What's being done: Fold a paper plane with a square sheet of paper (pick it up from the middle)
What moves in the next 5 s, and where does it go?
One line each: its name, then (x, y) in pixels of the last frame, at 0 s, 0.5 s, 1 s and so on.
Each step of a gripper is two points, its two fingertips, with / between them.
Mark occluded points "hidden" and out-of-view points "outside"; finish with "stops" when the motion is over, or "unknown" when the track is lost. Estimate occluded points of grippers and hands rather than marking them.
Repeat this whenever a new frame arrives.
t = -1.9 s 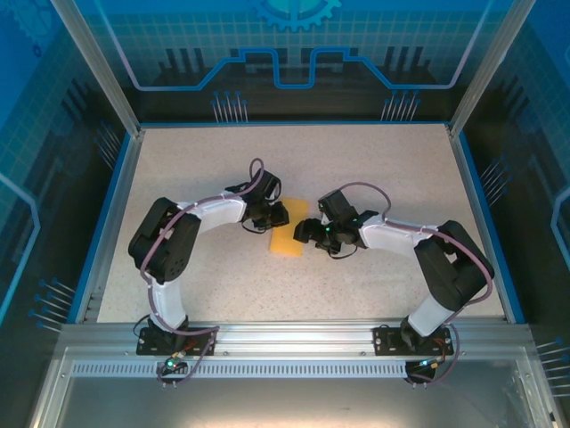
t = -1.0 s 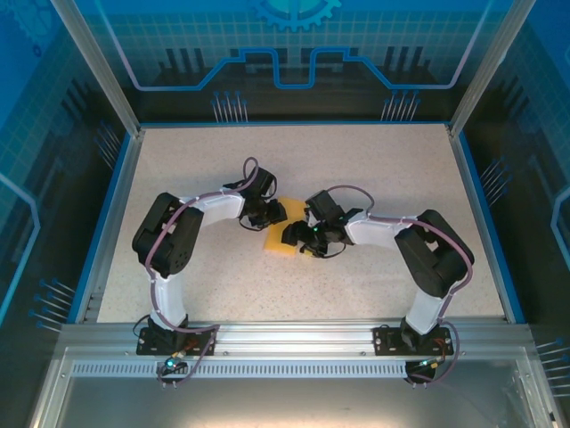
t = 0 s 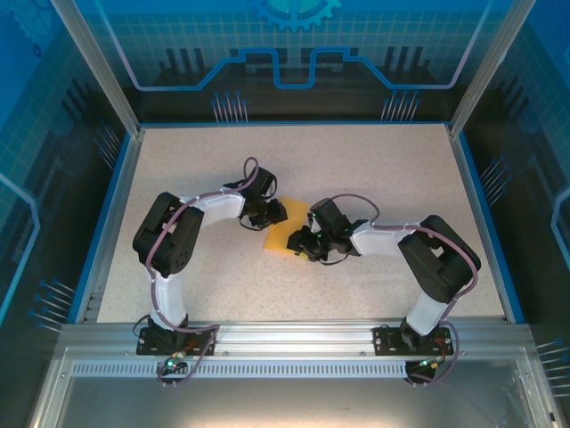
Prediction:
robot's right gripper: (288, 248)/(296, 253) (290, 247)/(300, 253) (285, 249)/(292, 254) (291, 247)/(292, 248) (299, 254)/(299, 254) (302, 255)/(304, 256) (300, 249)/(301, 250) (288, 241)/(288, 241) stops

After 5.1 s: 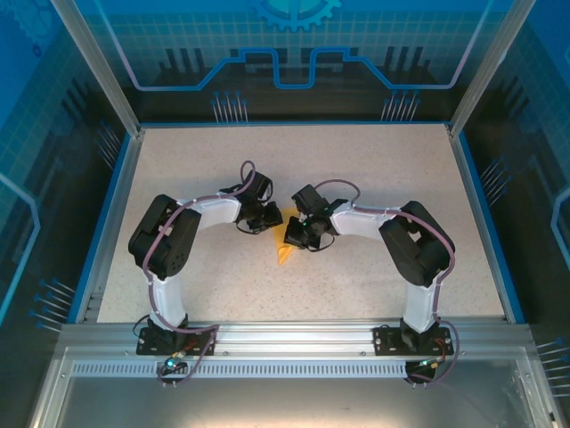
robot's left gripper: (275, 224)/(279, 223) (275, 224)/(279, 223) (275, 224)/(279, 223) (275, 224)/(279, 223) (275, 224)/(279, 223) (274, 221)/(278, 219) (254, 204)/(258, 202) (258, 228)/(261, 226) (275, 238)/(277, 237) stops
robot's right gripper: (287, 243)/(288, 244) (287, 244)/(289, 245) (286, 244)/(288, 245) (286, 244)/(287, 245) (285, 244)/(287, 245) (280, 243)/(288, 246) (275, 242)/(288, 246) (284, 245)/(286, 246) stops

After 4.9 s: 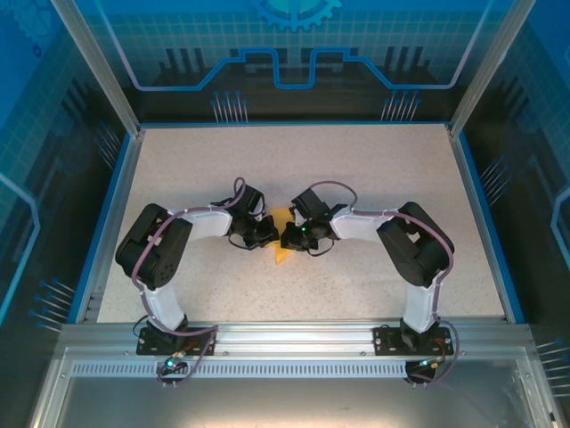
robot's right gripper: (282, 246)/(285, 247) (277, 254)/(279, 254) (281, 257)/(283, 257) (277, 258)/(279, 258) (277, 261)/(279, 261) (278, 263)/(279, 263) (285, 247)/(287, 247) (287, 240)/(288, 241) (293, 239)/(295, 239) (295, 230)/(297, 231) (299, 223)/(301, 223)

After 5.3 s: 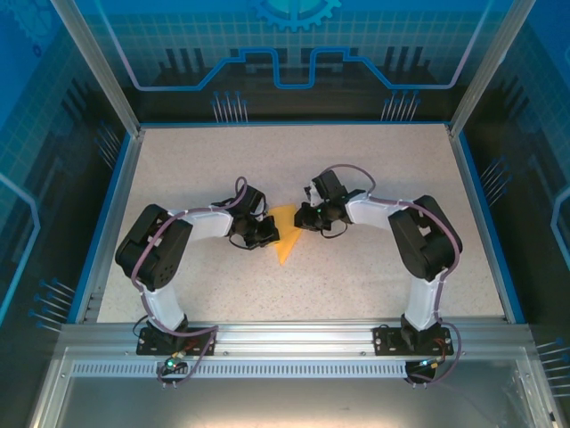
robot's left gripper: (277, 241)/(277, 241) (277, 242)/(279, 241) (280, 249)/(286, 247) (282, 259)/(283, 258) (282, 259)/(282, 259) (282, 259)/(282, 259) (282, 259)/(282, 259) (281, 260)/(282, 259) (273, 260)/(278, 258) (261, 252)/(275, 247) (264, 252)/(278, 248)
robot's right gripper: (295, 225)/(297, 226) (293, 234)/(295, 234) (294, 236)/(296, 236) (295, 236)/(297, 236) (285, 238)/(286, 238) (286, 249)/(286, 249) (288, 249)/(288, 249) (300, 234)/(300, 234) (307, 208)/(311, 208) (285, 214)/(293, 214) (309, 221)/(320, 223)

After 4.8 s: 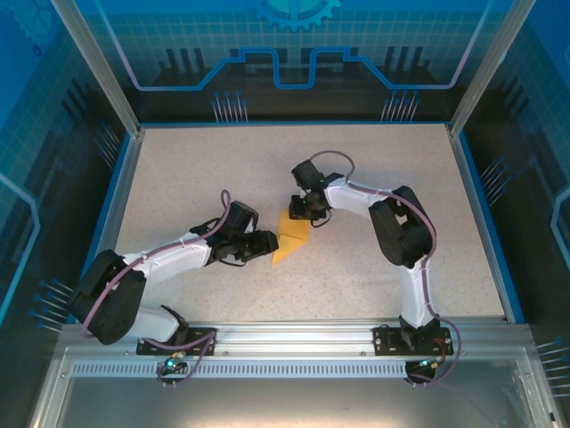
yellow folded paper: (292, 234) (293, 233) (294, 233) (295, 233) (295, 233) (295, 233) (295, 233) (299, 232) (310, 225) (314, 218) (314, 230)
robot's left gripper: (261, 252)/(275, 246) (270, 250)/(285, 247) (276, 246)/(289, 245) (274, 247)/(282, 246) (273, 246)/(281, 245) (273, 246)/(281, 245) (272, 246)/(281, 245) (269, 243)/(279, 241) (278, 237)/(297, 240) (281, 229)/(299, 233) (286, 231)/(302, 237)
robot's right gripper: (295, 216)/(303, 217) (307, 209)/(327, 214) (312, 227)/(334, 234) (301, 233)/(321, 242) (295, 239)/(311, 247) (293, 235)/(307, 243) (290, 238)/(299, 244) (301, 242)/(302, 242) (315, 240)/(315, 240) (317, 222)/(317, 222) (314, 226)/(314, 226)

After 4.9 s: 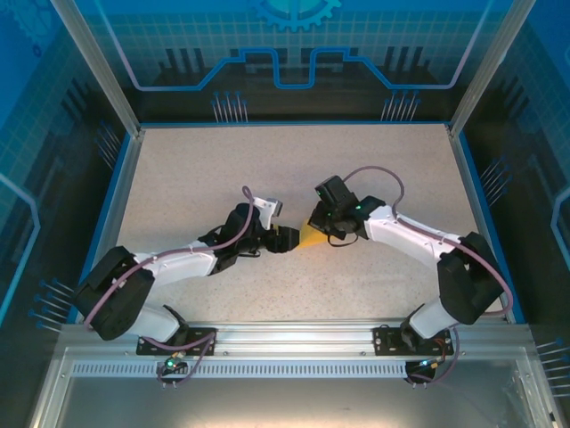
robot's left gripper: (283, 230)/(300, 235) (295, 239)/(306, 247) (298, 244)/(307, 255) (303, 242)/(310, 251) (305, 246)/(307, 248) (307, 247)/(308, 248) (310, 247)/(311, 247) stops
robot's right gripper: (317, 224)/(317, 224) (315, 236)/(315, 236) (315, 237)/(315, 237) (314, 237)/(314, 237) (313, 234)/(317, 239) (326, 226)/(337, 235) (325, 234)/(331, 238) (322, 238)/(329, 242) (320, 236)/(327, 240) stops

